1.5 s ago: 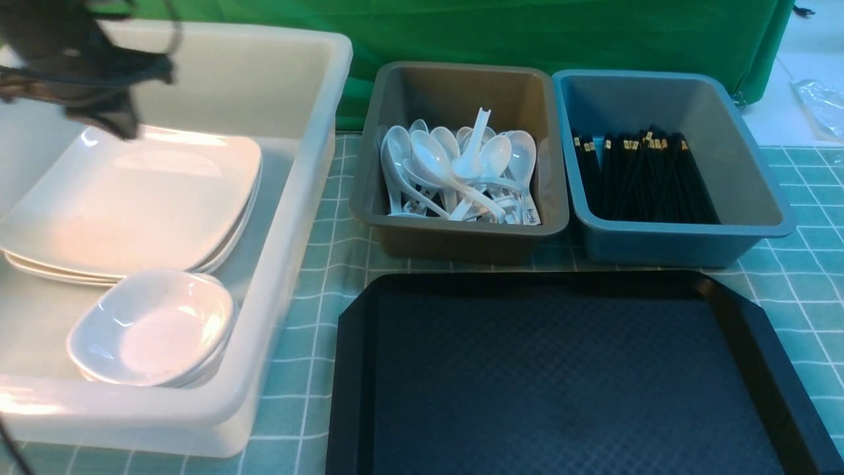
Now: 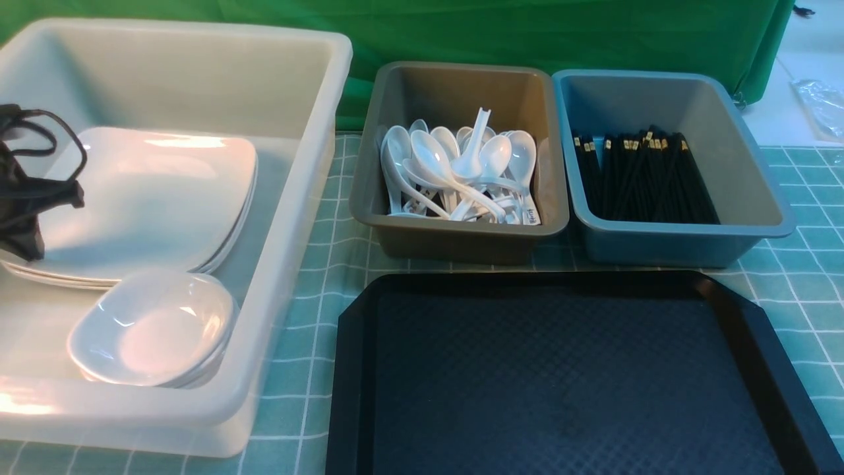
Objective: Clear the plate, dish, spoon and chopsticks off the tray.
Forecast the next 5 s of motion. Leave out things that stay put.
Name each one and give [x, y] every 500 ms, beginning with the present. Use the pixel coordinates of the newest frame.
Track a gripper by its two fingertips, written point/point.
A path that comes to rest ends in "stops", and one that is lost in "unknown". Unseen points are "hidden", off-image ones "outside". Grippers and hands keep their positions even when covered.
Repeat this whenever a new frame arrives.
robot's left gripper: [30, 249]/[31, 249] [56, 244]/[57, 244] [149, 9]/[150, 9] [191, 201]/[193, 202] [171, 398]/[172, 399] [168, 387]/[169, 388] [99, 333]/[101, 334] outside/[0, 402] [13, 430]/[15, 430] stops

